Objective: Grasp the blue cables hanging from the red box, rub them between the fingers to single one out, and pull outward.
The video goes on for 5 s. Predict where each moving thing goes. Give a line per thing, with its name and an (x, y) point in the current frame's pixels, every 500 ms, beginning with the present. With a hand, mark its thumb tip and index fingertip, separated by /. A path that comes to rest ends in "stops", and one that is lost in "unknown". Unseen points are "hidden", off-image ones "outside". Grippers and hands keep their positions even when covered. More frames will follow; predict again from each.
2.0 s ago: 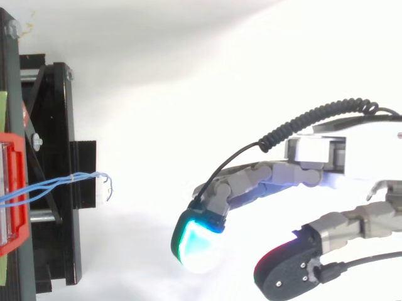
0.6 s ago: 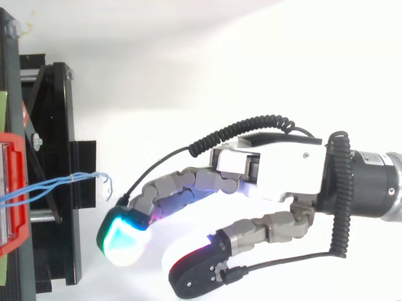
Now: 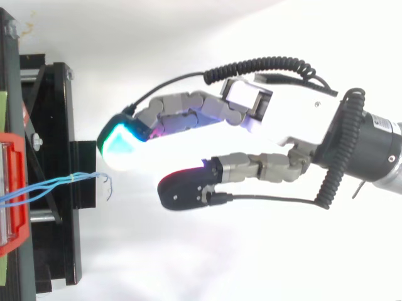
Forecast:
blue cables: (55, 185) (55, 185) (55, 185) (55, 185) (57, 194) (60, 202) (65, 211) (69, 223) (70, 233) (74, 237) (77, 242)
robot hand: (158, 181)/(116, 164) (151, 150)/(115, 131) (121, 167)/(91, 146) (92, 184)/(67, 161) (86, 209)/(69, 189) (82, 230)/(72, 214) (83, 238)/(74, 224) (89, 246)/(81, 238) (93, 252)/(85, 248) (98, 258)/(92, 254) (105, 265)/(100, 259)

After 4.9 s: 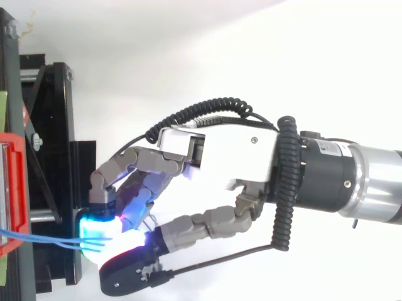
blue cables: (77, 240) (78, 247) (79, 252) (80, 255) (81, 256) (82, 257) (80, 252) (78, 247) (77, 241) (77, 241) (79, 228)
robot hand: (102, 262)/(99, 258) (117, 277)/(103, 263) (114, 281)/(104, 268) (107, 281)/(104, 273) (108, 284)/(107, 274) (109, 287)/(109, 275) (114, 288)/(111, 274) (119, 288)/(112, 272) (124, 289)/(113, 270) (117, 283)/(113, 270) (110, 253)/(117, 248)

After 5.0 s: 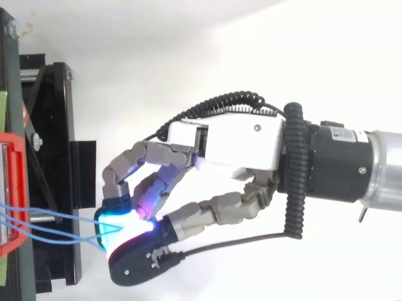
blue cables: (79, 228) (80, 219) (82, 218) (84, 216) (87, 215) (89, 214) (84, 213) (86, 212) (90, 203) (92, 194) (91, 188)
robot hand: (110, 253)/(117, 248) (94, 232)/(106, 232) (96, 237)/(105, 231) (95, 232)/(105, 230) (93, 227)/(106, 228) (92, 223)/(106, 227) (111, 240)/(102, 233) (106, 238)/(110, 230) (98, 209)/(116, 212) (105, 198)/(118, 199) (128, 203)/(123, 194)

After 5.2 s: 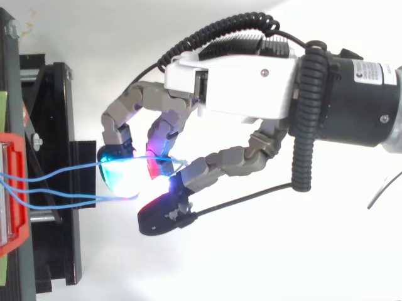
blue cables: (90, 186) (92, 172) (94, 167) (90, 170) (83, 180) (85, 174) (87, 177) (87, 174) (87, 172) (87, 172) (87, 176)
robot hand: (138, 204)/(124, 192) (121, 188)/(130, 177) (129, 181)/(133, 169) (132, 187)/(133, 169) (123, 179)/(134, 168) (132, 176)/(141, 166) (147, 167)/(156, 162) (148, 152)/(158, 148) (149, 137)/(160, 134) (139, 126)/(156, 136) (137, 139)/(154, 144)

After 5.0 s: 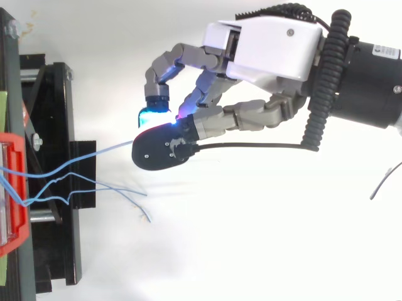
blue cables: (87, 176) (87, 178) (86, 179) (86, 182) (85, 184) (79, 189) stops
robot hand: (137, 139)/(154, 144) (139, 150)/(155, 150) (131, 156)/(148, 156) (129, 162)/(144, 162) (131, 170)/(143, 169) (105, 177)/(115, 179) (121, 184)/(120, 189) (120, 187)/(118, 192) stops

